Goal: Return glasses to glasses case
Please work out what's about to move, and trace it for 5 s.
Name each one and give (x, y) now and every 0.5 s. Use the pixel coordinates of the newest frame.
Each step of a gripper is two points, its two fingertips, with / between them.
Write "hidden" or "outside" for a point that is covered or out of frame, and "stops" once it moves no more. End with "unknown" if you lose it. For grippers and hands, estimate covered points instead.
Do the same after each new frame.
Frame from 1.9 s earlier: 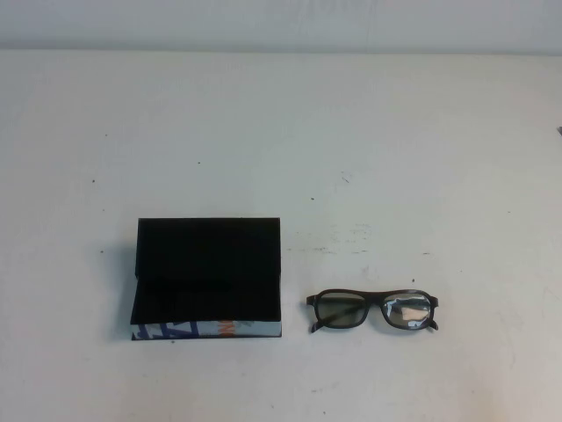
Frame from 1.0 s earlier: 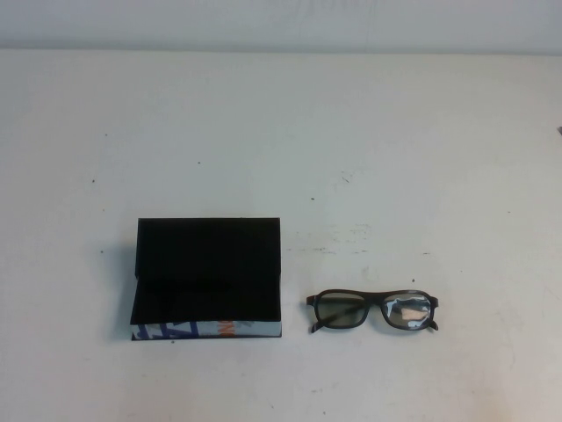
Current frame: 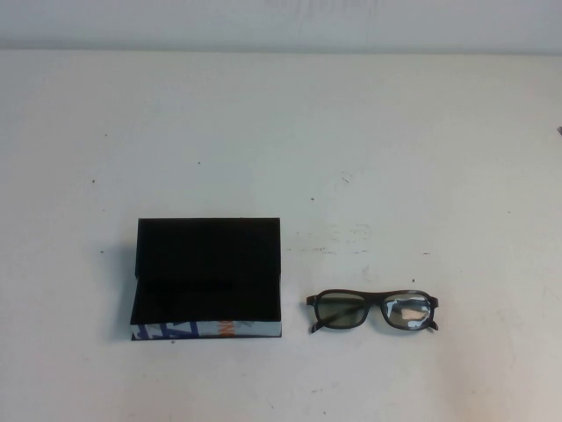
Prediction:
black-framed glasses: (372, 310) (372, 310) (372, 310) (372, 310) (372, 310) (374, 313) (376, 316) (379, 319) (381, 312) (302, 286) (252, 290)
robot's right gripper: outside (559, 349)/(559, 349) (488, 334)/(488, 334) (408, 338)/(409, 305) (384, 314)/(380, 279) (380, 321)/(376, 289) (379, 322)/(375, 291) (386, 327)/(382, 307) (386, 324)/(385, 318) (319, 289)/(318, 283) (205, 296)/(205, 290)

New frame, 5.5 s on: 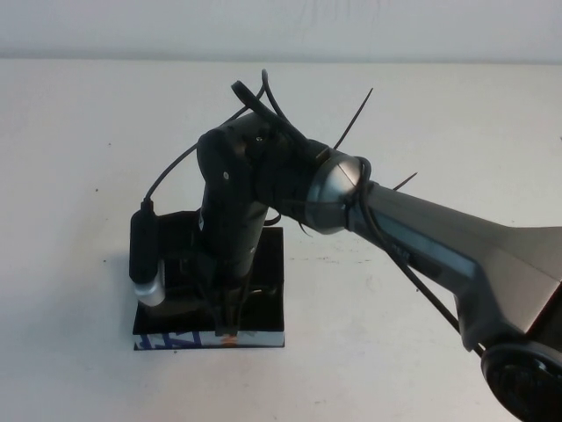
robot's left gripper: outside outside outside outside outside outside outside outside (156, 331)/(156, 331) (230, 337)/(230, 337) (232, 339)/(232, 339)
robot's right gripper: (209, 306)/(209, 300) (212, 312)/(212, 306) (213, 315)/(213, 307) (203, 309)/(203, 278) (217, 253)/(223, 233) (267, 243)/(267, 243) (270, 225)/(270, 225) (251, 241)/(251, 240) (251, 242)/(251, 242) (245, 206)/(245, 206) (237, 202)/(237, 202)

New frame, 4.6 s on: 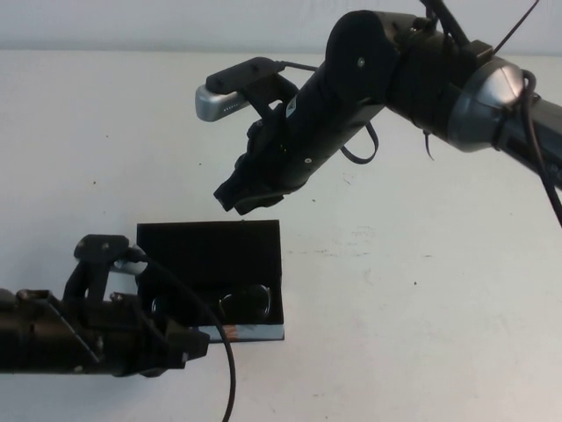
black glasses case with patterned side: (209, 282) (210, 284) (212, 284) (215, 285) (216, 285) (217, 287) (211, 296) (208, 300) stops
robot's left gripper: (233, 338)/(233, 338) (233, 335)/(233, 335) (229, 332)/(229, 332) (233, 338)/(233, 338) (234, 338)/(234, 338) (234, 337)/(234, 337) (234, 337)/(234, 337) (233, 331)/(233, 331) (220, 281)/(220, 281) (17, 159)/(17, 159) outside
robot's right gripper: (240, 204)/(240, 204) (237, 204)/(237, 203) (221, 200)/(221, 200) (226, 216)/(227, 216) (221, 194)/(221, 193) (228, 221)/(228, 221) (202, 231)/(202, 231) (222, 306)/(222, 306) (225, 268)/(225, 268) (280, 199)/(280, 199) (466, 336)/(466, 336)

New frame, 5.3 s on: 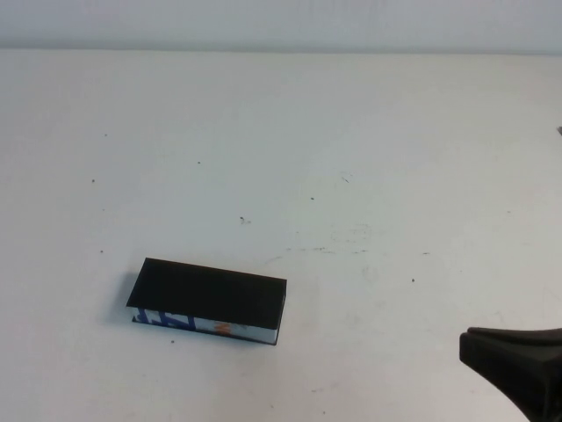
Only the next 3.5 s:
robot's right gripper: (470, 341)/(470, 341) (465, 384)/(465, 384) outside outside stops

